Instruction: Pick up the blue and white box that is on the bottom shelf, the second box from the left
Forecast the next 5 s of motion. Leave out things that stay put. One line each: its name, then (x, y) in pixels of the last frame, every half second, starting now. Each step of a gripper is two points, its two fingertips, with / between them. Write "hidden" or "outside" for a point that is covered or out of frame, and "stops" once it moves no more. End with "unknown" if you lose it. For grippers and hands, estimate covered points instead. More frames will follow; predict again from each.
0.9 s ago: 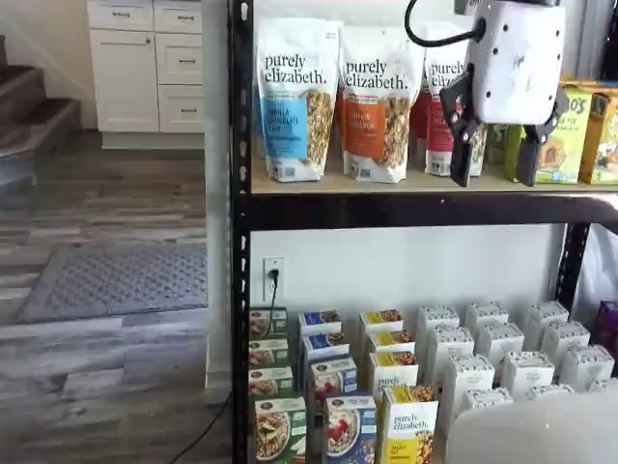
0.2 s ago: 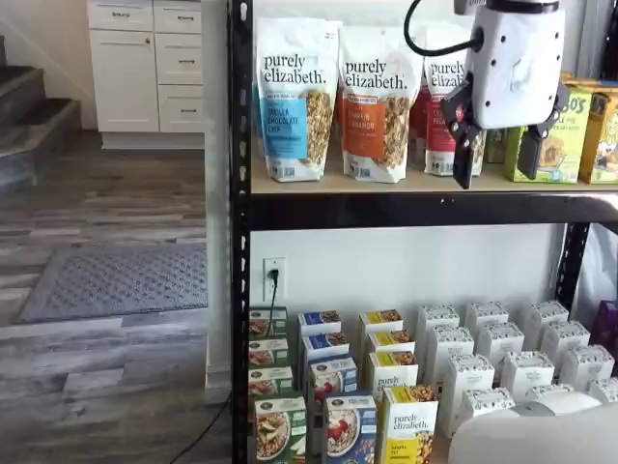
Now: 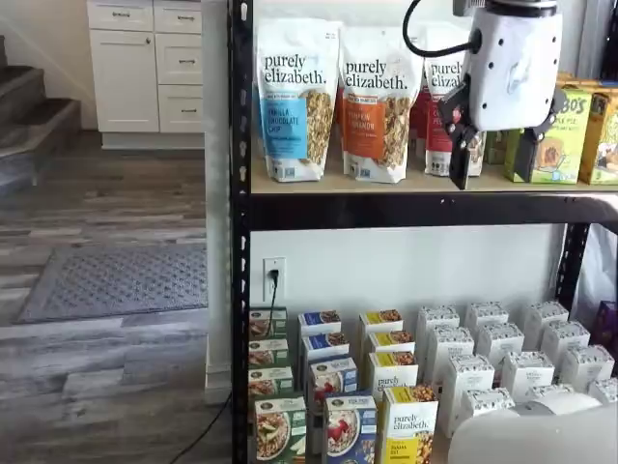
white gripper with black fingers: (461, 188)/(524, 181) (445, 205)/(506, 198) (423, 250)/(483, 245) (408, 294)/(465, 288) (393, 337)/(448, 332) (384, 369)/(436, 365) (378, 394)/(426, 391) (361, 405)/(408, 401) (348, 409)/(394, 404) (344, 417)/(389, 412) (343, 426)/(386, 421)

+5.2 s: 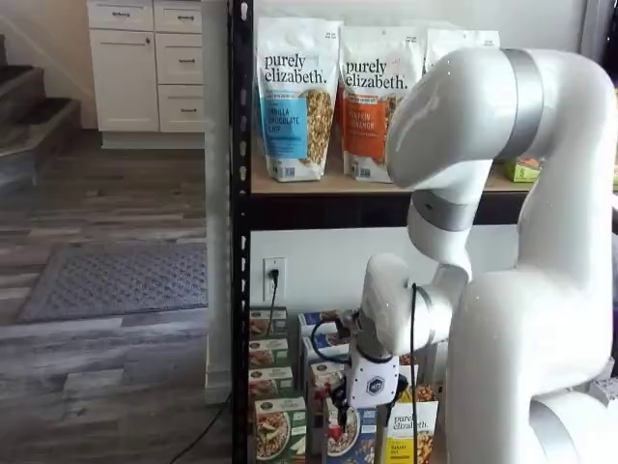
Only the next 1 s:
white gripper with black fingers: (343, 430)/(385, 426) (338, 442)/(380, 437) (338, 444)/(379, 439)

